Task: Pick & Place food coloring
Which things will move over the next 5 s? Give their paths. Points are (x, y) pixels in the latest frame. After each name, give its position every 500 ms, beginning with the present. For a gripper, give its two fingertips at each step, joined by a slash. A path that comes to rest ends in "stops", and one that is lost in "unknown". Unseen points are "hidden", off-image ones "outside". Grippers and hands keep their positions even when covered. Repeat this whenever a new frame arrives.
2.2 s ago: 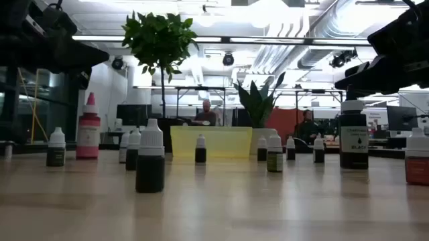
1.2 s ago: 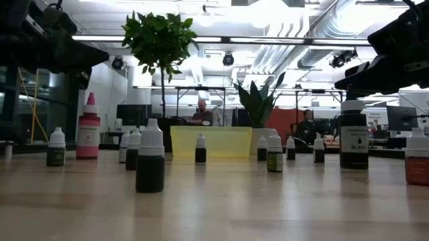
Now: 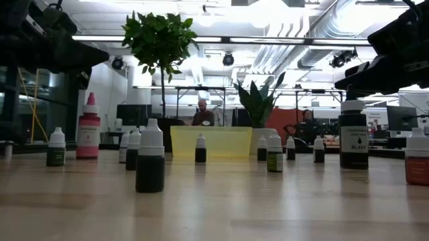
robot's left gripper: (108, 60)/(108, 60) (108, 60)/(108, 60) (108, 60)/(108, 60) (108, 60)/(108, 60) (108, 60)/(108, 60) (108, 60)/(108, 60) (109, 52)/(109, 52) (106, 17)/(106, 17) outside outside (73, 4)/(73, 4)

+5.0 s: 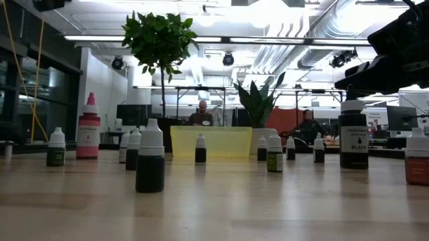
large pink food coloring bottle: (88, 128) (88, 128) (88, 128) (88, 128) (88, 128) (88, 128) (88, 128) (95, 117) (128, 90) (184, 86) (206, 93)
robot's left gripper: (73, 4)/(73, 4) (75, 48)/(75, 48) (86, 69)/(86, 66) (89, 89)/(88, 87) (95, 104)/(96, 105) (89, 112)/(89, 113) (90, 111)/(90, 111) (91, 109)/(92, 108) (126, 63)/(129, 59) (188, 73)/(193, 70) (197, 79)/(203, 78)

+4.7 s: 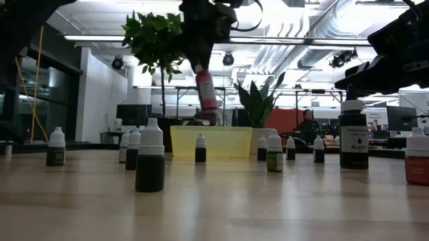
large pink food coloring bottle: (206, 90) (206, 95) (204, 118) (199, 125) (203, 125) (202, 126) (195, 132) stops
robot's left gripper: (199, 74)/(204, 71) (201, 85)/(208, 84) (199, 109)/(206, 109) (194, 116)/(200, 116) (199, 121)/(205, 121) (198, 120)/(204, 121) (191, 121)/(197, 121) (188, 120)/(197, 122) (194, 109)/(203, 110) (203, 85)/(210, 84) (183, 52)/(186, 47)

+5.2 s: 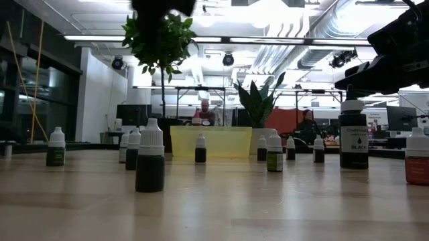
small dark white-capped bottle: hidden hidden hidden hidden hidden hidden (147, 124) (162, 123) (186, 120) (188, 128) (191, 136)
robot's left gripper: (151, 60)/(151, 55) (116, 100)/(119, 98) (134, 124)/(139, 124) (139, 140)/(144, 141) (139, 140)/(144, 141) (140, 140)/(143, 140) (143, 132)/(145, 132) (166, 99)/(168, 98) (184, 113)/(187, 113) (185, 118)/(188, 118) (190, 130)/(193, 131)

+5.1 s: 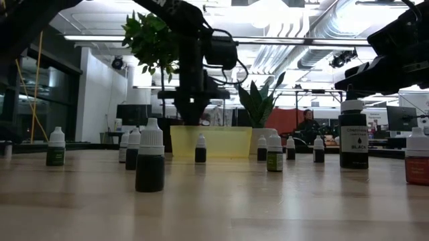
small dark white-capped bottle: (191, 138) (189, 140) (188, 142) (187, 145) stops
robot's left gripper: (191, 132)/(194, 132) (189, 133)/(192, 133) (185, 136)/(189, 136) (187, 141)/(190, 141) (183, 142)/(191, 143) (184, 130)/(195, 130) (184, 95)/(193, 92) (135, 85)/(139, 79) (59, 100)/(62, 95) (47, 109)/(50, 106) (52, 128)/(58, 126)

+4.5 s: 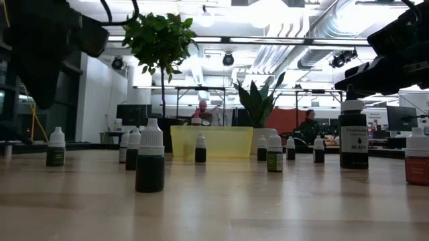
small green-labelled bottle: (56, 147) (60, 147) (61, 147) (61, 147) (84, 121) (108, 96) (138, 76) (184, 88) (201, 112) (199, 130) (194, 141)
robot's left gripper: (47, 109)/(50, 106) (52, 128)/(58, 126) (59, 137)/(66, 137) (62, 137)/(66, 137) (66, 137)/(68, 137) (71, 114)/(73, 113) (141, 66)/(144, 65) (188, 82)/(191, 81) (199, 109)/(201, 109) (199, 126)/(202, 126) (194, 133)/(196, 133)

